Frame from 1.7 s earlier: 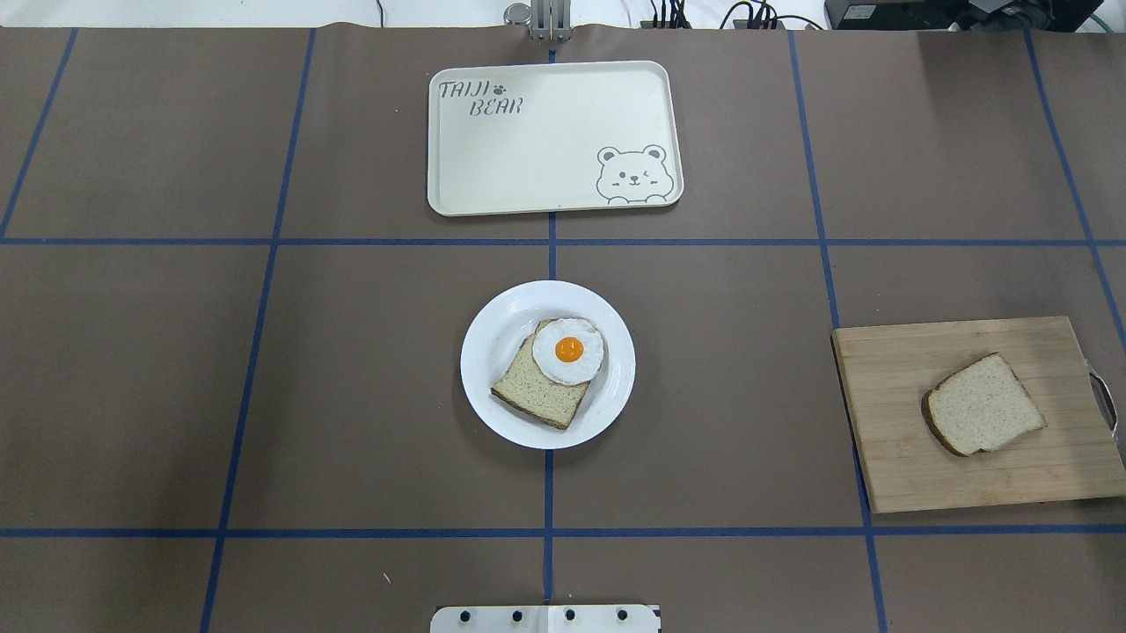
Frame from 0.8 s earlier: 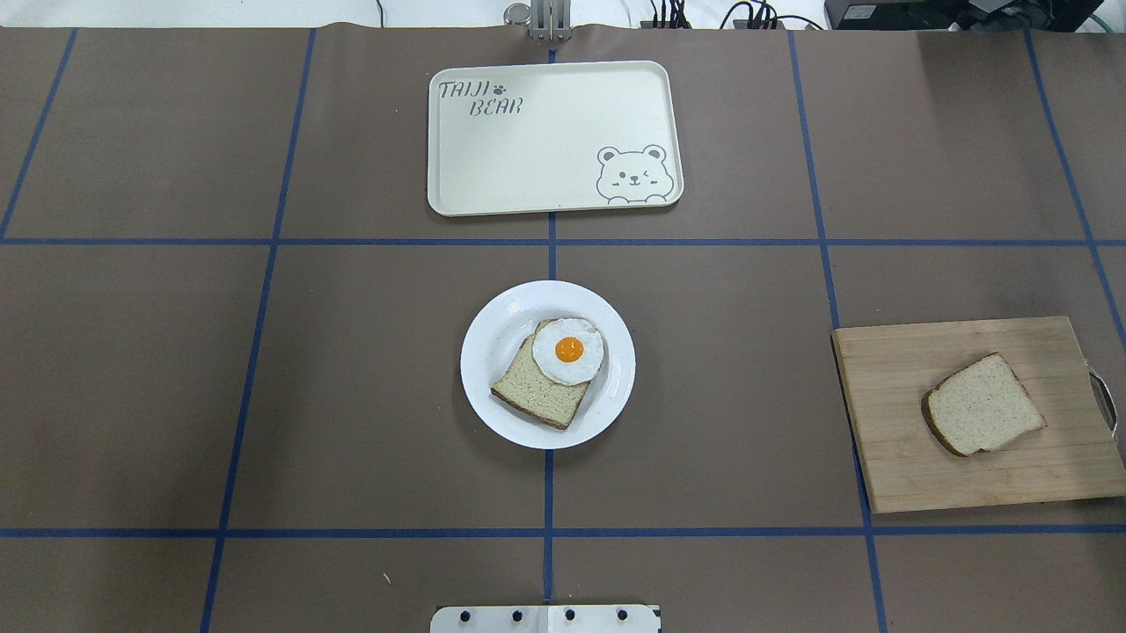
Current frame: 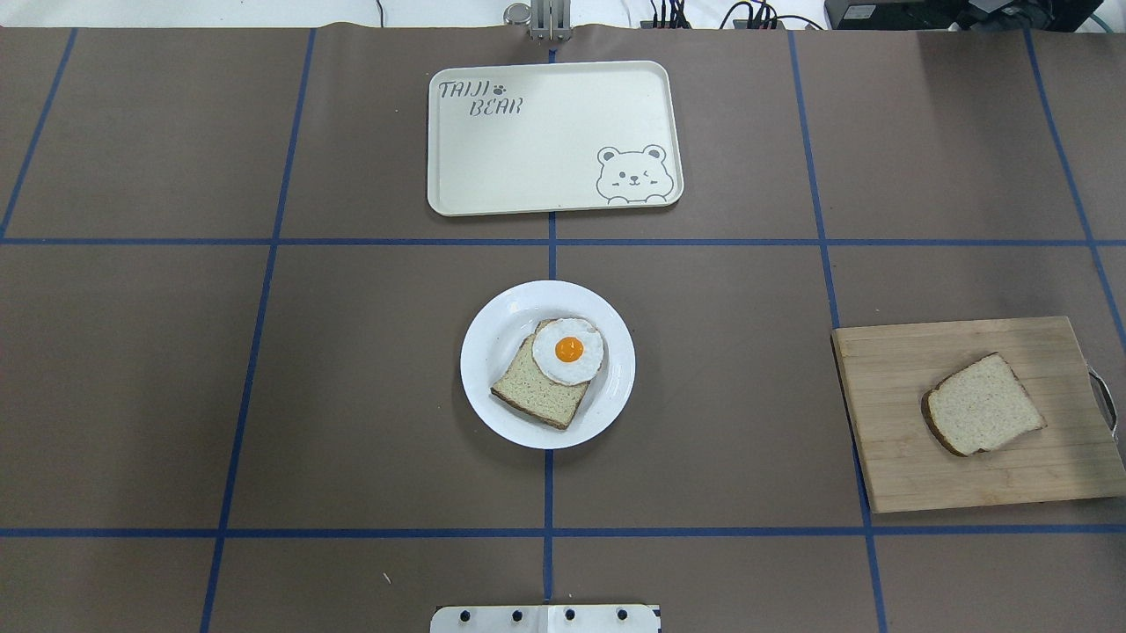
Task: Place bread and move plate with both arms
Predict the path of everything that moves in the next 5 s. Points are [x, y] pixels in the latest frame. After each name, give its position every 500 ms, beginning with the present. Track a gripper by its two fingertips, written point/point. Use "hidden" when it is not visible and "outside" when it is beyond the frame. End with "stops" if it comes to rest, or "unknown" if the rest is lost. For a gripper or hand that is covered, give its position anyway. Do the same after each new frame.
plain bread slice: [983, 404] [983, 404] [983, 404] [983, 404] [983, 404] [983, 404] [982, 405] [979, 406] [966, 394] [949, 377] [932, 360]
robot's right gripper: outside [1060, 260]/[1120, 251] [1000, 331]/[1058, 326] [972, 362]/[1024, 354] [989, 377]/[1034, 369] [987, 384]/[1025, 376] [982, 385]/[1012, 378] [993, 384]/[1001, 382] [1000, 388]/[1003, 387] [1008, 382]/[1010, 382] [978, 339]/[979, 339]

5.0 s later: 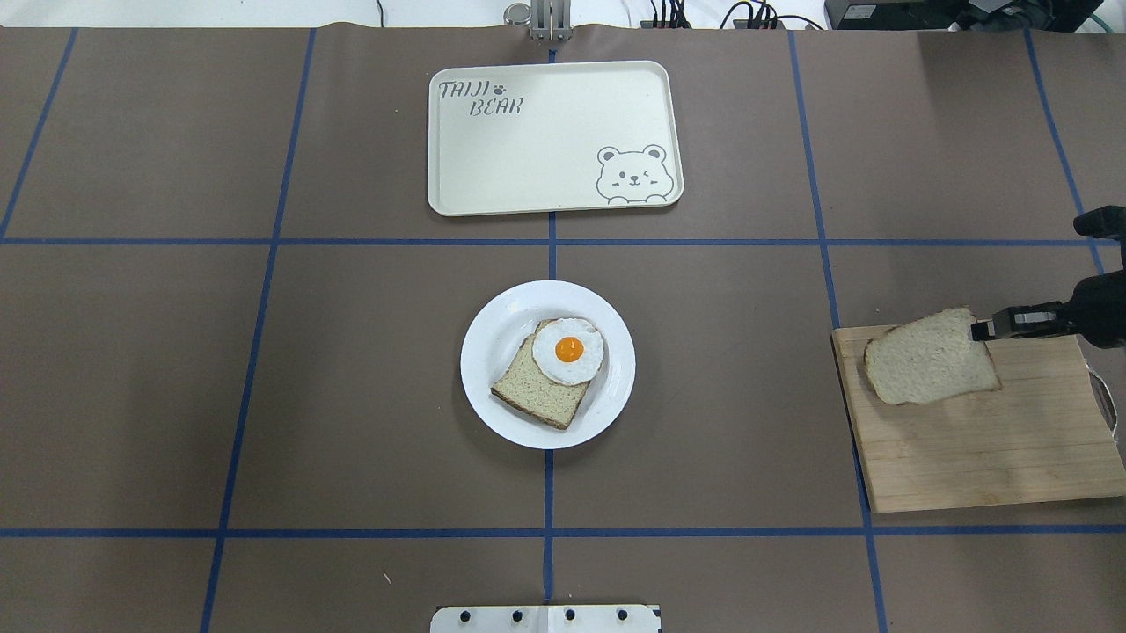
plain bread slice: [931, 359] [846, 287] [727, 266] [621, 266] [583, 322] [556, 369] stops
robot's right gripper: [970, 332]/[972, 332] [893, 264]/[894, 264] [780, 231]/[782, 232] [657, 255]/[659, 257] [603, 325]/[605, 326] [595, 381]/[598, 382] [592, 368]/[629, 386] [668, 279]/[737, 297] [806, 206]/[880, 205] [1028, 215]/[1098, 199] outside

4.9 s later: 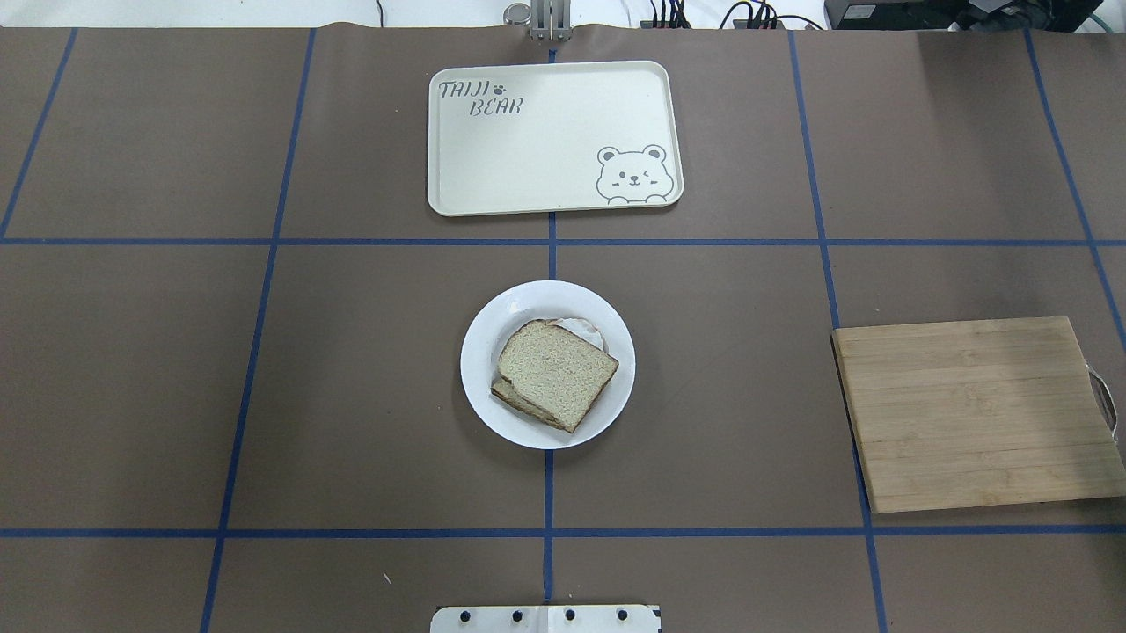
plain bread slice: [558, 373] [558, 373] [558, 373] [558, 373] [558, 373] [558, 373] [561, 372] [564, 372] [568, 371] [585, 355] [602, 281]
round white plate: [547, 364] [547, 364] [547, 364] [547, 364] [547, 364] [547, 364] [550, 363] [553, 363] [557, 362] [571, 347] [588, 281]
bread slice: [545, 375] [545, 375] [545, 375] [545, 375] [545, 375] [545, 375] [548, 375] [550, 375] [554, 375] [569, 361] [588, 296]
fried egg: [568, 350] [568, 350] [568, 350] [568, 350] [568, 350] [568, 350] [571, 350] [574, 350] [579, 350] [592, 335] [609, 292]
robot's left gripper: outside [47, 213]/[88, 203] [209, 265]/[250, 248] [271, 294]/[311, 277] [376, 324]/[410, 307] [445, 345]/[466, 335] [459, 365]/[479, 355] [478, 384]/[496, 377] [489, 383]/[498, 379] [503, 378]/[505, 377] [530, 319]/[531, 316]

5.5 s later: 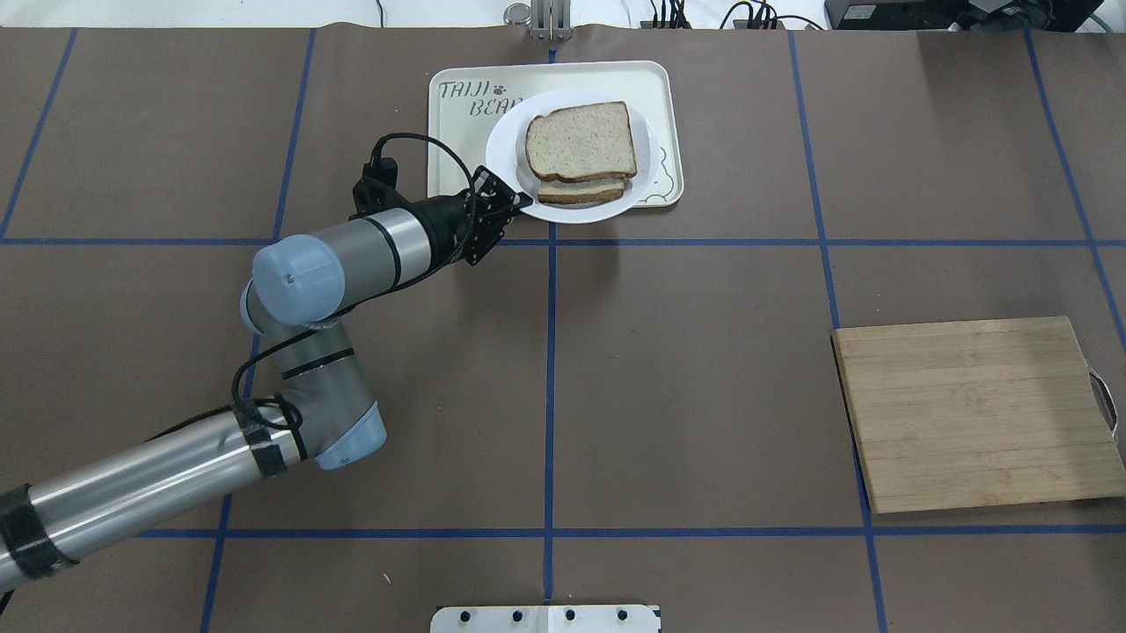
plain bread slice: [582, 142] [551, 91] [552, 91] stops
round white plate: [572, 155] [542, 105] [542, 104] [545, 114] stops
bread slice: [579, 165] [551, 114] [552, 115] [556, 127] stops
robot's left gripper: [529, 202]/[530, 199] [512, 143]/[513, 140] [518, 145]/[519, 141] [486, 188]/[516, 149] [405, 194]/[460, 170] [228, 138]/[299, 155] [14, 72]/[90, 105] outside outside outside outside

